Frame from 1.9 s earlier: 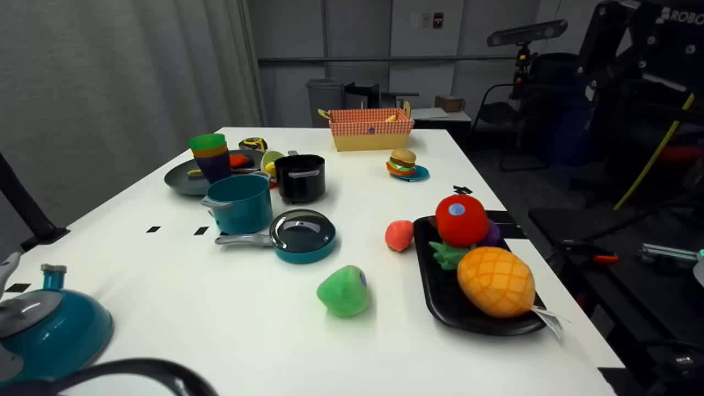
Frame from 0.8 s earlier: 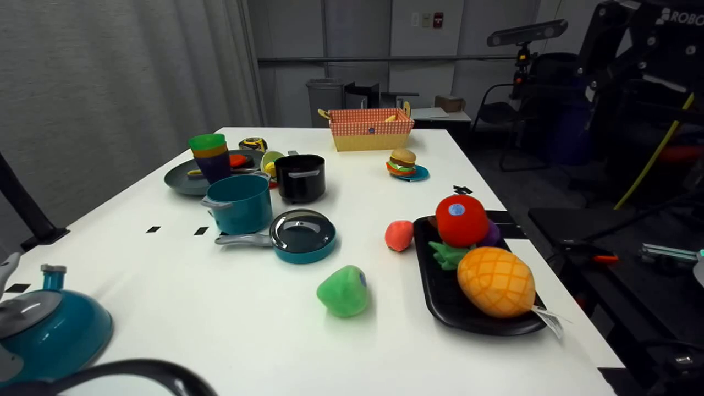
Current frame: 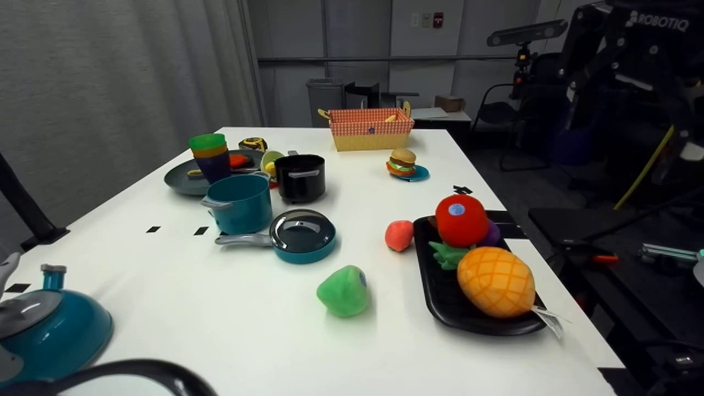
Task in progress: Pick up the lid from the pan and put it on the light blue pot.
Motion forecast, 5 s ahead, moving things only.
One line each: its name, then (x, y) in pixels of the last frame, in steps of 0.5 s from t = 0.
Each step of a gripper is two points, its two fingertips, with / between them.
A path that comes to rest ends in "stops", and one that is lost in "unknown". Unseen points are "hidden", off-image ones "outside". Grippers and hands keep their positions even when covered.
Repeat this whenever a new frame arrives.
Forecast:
gripper: (579, 125)/(661, 174) (510, 132)/(551, 171) (450, 131)/(459, 158) (412, 127)/(410, 149) (410, 126)/(408, 149) (398, 130)/(395, 155) (364, 142)/(357, 170) (334, 161)/(325, 190) (331, 164)/(322, 194) (322, 181)/(314, 215) (313, 188)/(304, 222)

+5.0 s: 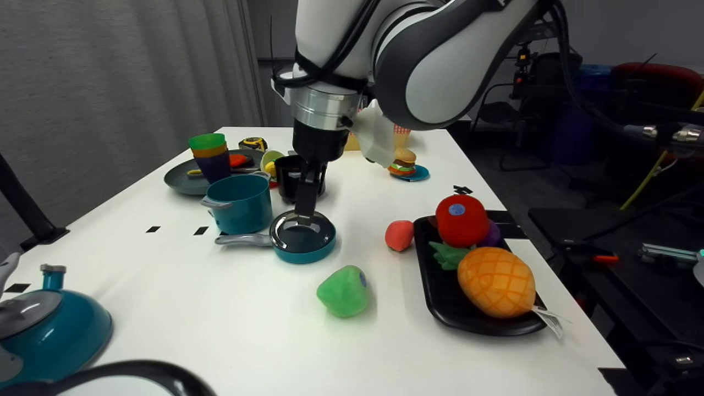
glass lid with metal rim: (303, 230) (303, 230) (303, 230) (302, 232) (300, 226) (297, 202) (293, 172) (290, 142) (285, 141) stops
gripper: (313, 188)/(304, 222) (304, 199)/(295, 234) (296, 214)/(289, 237) (293, 224)/(291, 230) (292, 220)/(290, 226) (288, 183)/(285, 188) (286, 141)/(283, 145) (284, 126)/(281, 130) (279, 129)/(276, 132) stops

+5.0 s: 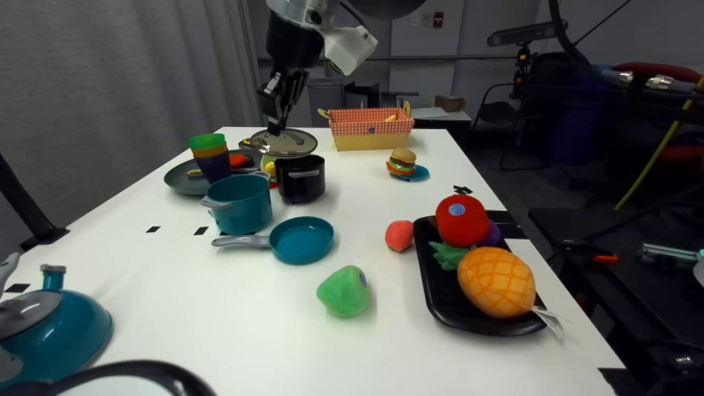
glass lid with metal rim: (284, 142) (285, 143) (266, 145) (242, 147) (234, 157) (234, 171) (233, 184) stops
gripper: (278, 129)/(275, 133) (278, 130)/(275, 133) (267, 125)/(263, 129) (235, 124)/(231, 127) (223, 150)/(219, 154) (222, 164)/(218, 168) (224, 172)/(220, 176) (229, 172)/(225, 176) (234, 173)/(228, 179) (242, 166)/(221, 187) (238, 152)/(210, 177)

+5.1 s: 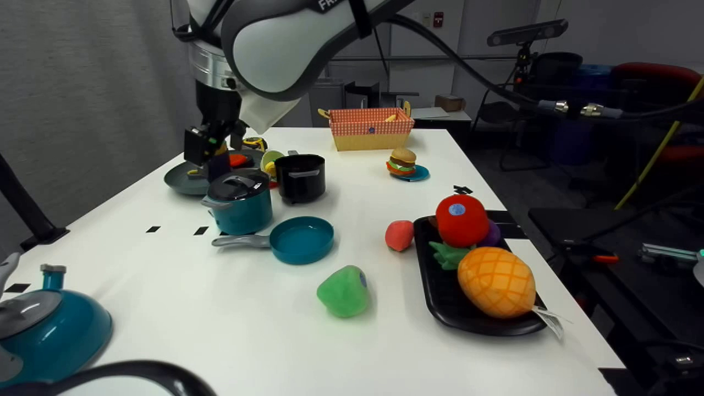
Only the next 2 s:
gripper: (235, 148)/(207, 172) (205, 112)/(170, 135) (207, 101)/(175, 126) (243, 91)/(217, 116) (272, 88)/(250, 114)

